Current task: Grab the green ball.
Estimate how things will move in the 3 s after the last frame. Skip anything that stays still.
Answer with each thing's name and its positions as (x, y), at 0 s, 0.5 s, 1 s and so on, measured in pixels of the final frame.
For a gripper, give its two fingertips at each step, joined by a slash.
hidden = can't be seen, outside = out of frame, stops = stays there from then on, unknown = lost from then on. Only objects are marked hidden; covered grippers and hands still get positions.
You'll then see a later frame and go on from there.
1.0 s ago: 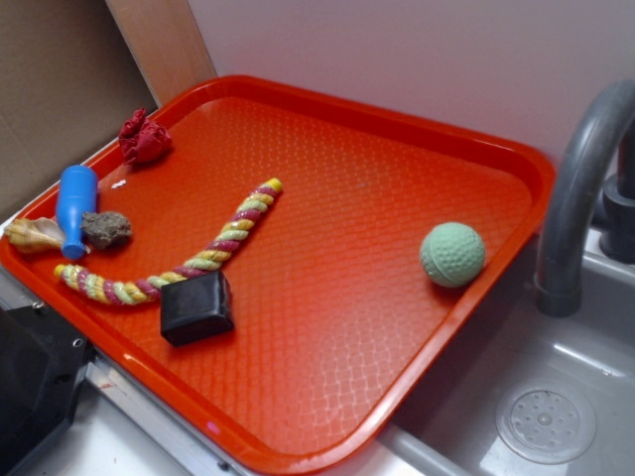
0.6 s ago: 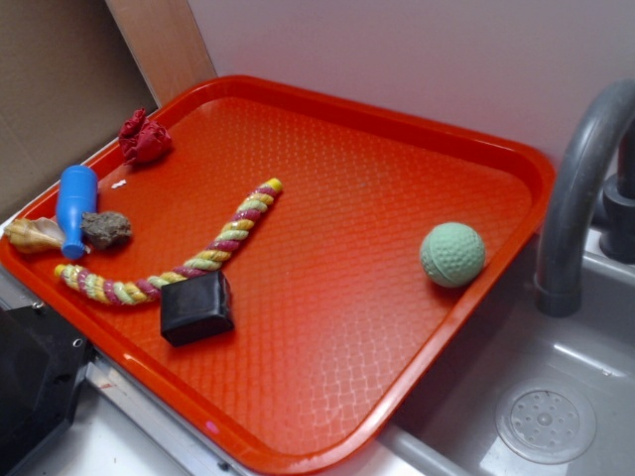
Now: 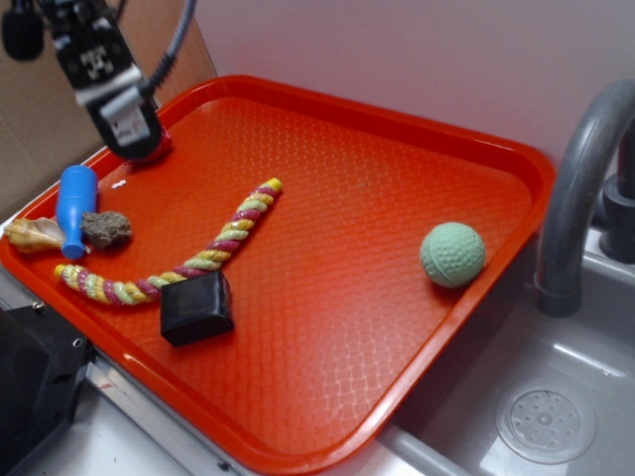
green dimpled ball: (452, 255) (452, 255) (452, 255) (452, 255) (455, 254) (462, 250) (426, 230)
black robot gripper: (141, 156)/(147, 111) (178, 195)/(198, 145) (227, 220)/(242, 164) (339, 272)/(339, 206) (408, 292)/(397, 217) (472, 311)/(453, 226) (445, 273)/(424, 207)

